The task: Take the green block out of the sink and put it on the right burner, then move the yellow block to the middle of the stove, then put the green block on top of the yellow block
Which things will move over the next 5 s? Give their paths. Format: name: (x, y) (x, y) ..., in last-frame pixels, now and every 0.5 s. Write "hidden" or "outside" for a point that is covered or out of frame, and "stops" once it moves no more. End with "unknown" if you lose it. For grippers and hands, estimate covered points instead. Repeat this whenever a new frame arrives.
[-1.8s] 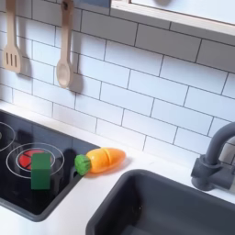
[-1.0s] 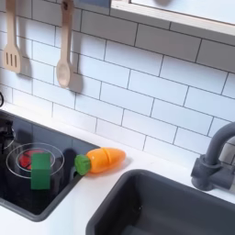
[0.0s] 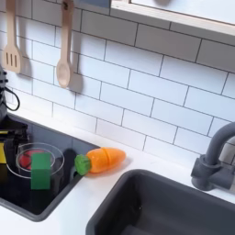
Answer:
yellow block: (1, 147) (6, 144) (8, 144) stops
gripper: outside (7, 148) (7, 149) (9, 148) (7, 139) (10, 133) (11, 134) (23, 148) (33, 155) stops

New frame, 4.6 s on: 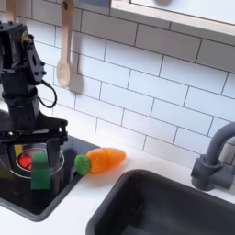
green block: (41, 171) (41, 171) (41, 171) (41, 171) (41, 171) (41, 171) (41, 171) (41, 168) (42, 163) (42, 157) (42, 149)
gripper: (33, 155) (33, 155) (36, 155) (37, 159) (43, 160) (46, 165) (47, 165) (49, 163) (44, 162) (44, 149) (44, 140)

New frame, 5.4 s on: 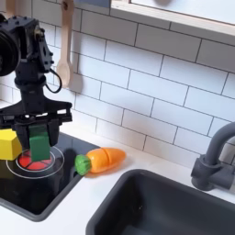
green block: (40, 143) (38, 133) (36, 127) (31, 122) (21, 122) (10, 124) (3, 125) (2, 124) (1, 123) (4, 124) (4, 122)
gripper: (41, 136) (39, 125) (38, 120) (32, 114) (20, 107) (13, 113) outside outside outside (2, 115) (2, 114)

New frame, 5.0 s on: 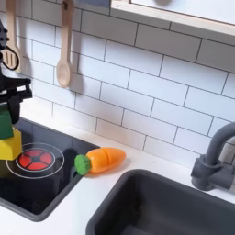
green block: (4, 122) (4, 123) (4, 124) (3, 125) (2, 126) (2, 127) (2, 127) (3, 127) (4, 126) stops
gripper: (2, 114) (2, 112) (1, 114) (0, 118) outside (1, 117) (3, 112) (5, 112) (7, 101) (10, 90) (3, 82)

